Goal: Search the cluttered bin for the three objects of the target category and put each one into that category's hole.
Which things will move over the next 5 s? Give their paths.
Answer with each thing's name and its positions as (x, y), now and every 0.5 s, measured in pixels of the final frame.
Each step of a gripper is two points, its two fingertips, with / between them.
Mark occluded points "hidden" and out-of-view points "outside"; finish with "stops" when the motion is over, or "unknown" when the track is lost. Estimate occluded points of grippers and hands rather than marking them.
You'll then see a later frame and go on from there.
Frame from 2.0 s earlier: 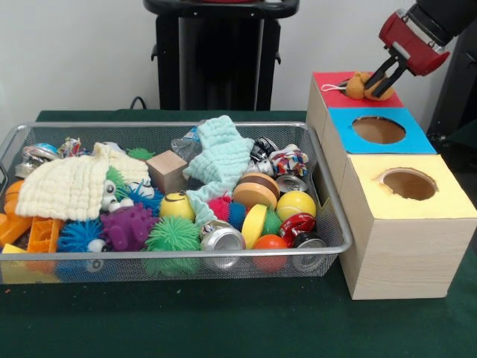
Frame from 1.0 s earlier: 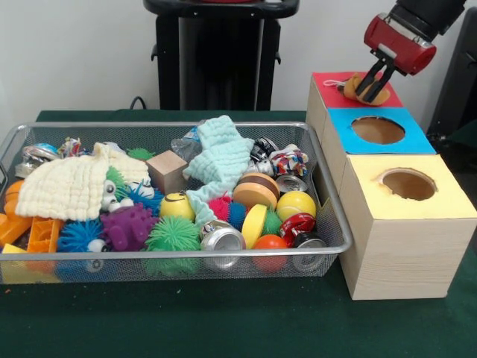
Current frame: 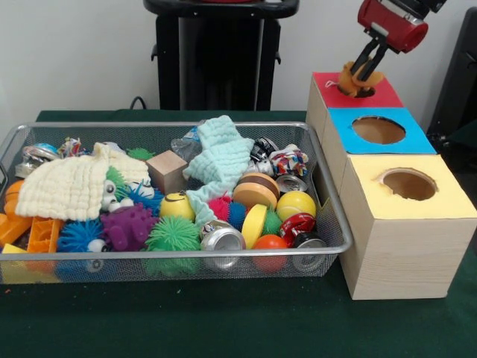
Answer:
gripper: (353, 75)/(353, 75) (353, 75)/(353, 75) (354, 80)/(354, 80) (368, 91)/(350, 78) (368, 92)/(351, 79) (368, 91)/(350, 79) (366, 77)/(349, 65) (358, 63)/(340, 51) (356, 57)/(339, 46) (347, 51)/(347, 51) (344, 49)/(344, 49)

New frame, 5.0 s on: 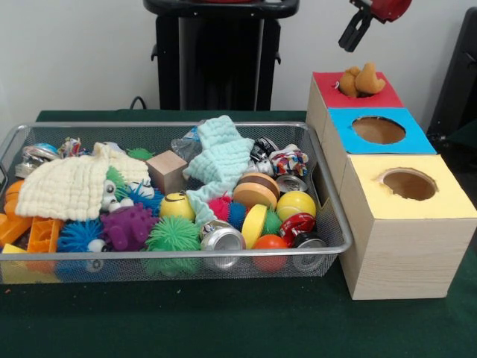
brown plush toy: (361, 81) (361, 81) (361, 81) (361, 81) (361, 81) (361, 81) (361, 81) (359, 82) (359, 84) (358, 86) (355, 88)
gripper: (343, 46)/(343, 46) (346, 45)/(346, 45) (356, 55)/(356, 55) (367, 59)/(367, 59) (394, 66)/(394, 66) (404, 69)/(404, 69) (386, 74)/(386, 74) (371, 79)/(371, 79) (372, 82)/(372, 82) (371, 91)/(371, 91) (365, 96)/(365, 96)

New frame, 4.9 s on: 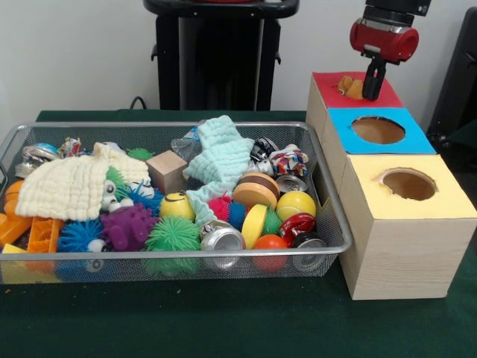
three-hole sorting box: (388, 186) (388, 186) (388, 186) (387, 186) (387, 186) (388, 185) (385, 175) (377, 170) (385, 181) (391, 187) (391, 187)
wire mesh bin of assorted items: (168, 200) (168, 200) (168, 200) (168, 200) (168, 200) (168, 200) (165, 201) (160, 201) stops
gripper: (365, 96)/(365, 96) (363, 95)/(363, 95) (358, 93)/(358, 93) (343, 89)/(343, 89) (343, 89)/(343, 89) (344, 85)/(344, 85) (335, 70)/(335, 70) (321, 67)/(321, 67) (317, 63)/(317, 63) (308, 60)/(287, 53) (299, 59)/(278, 51)

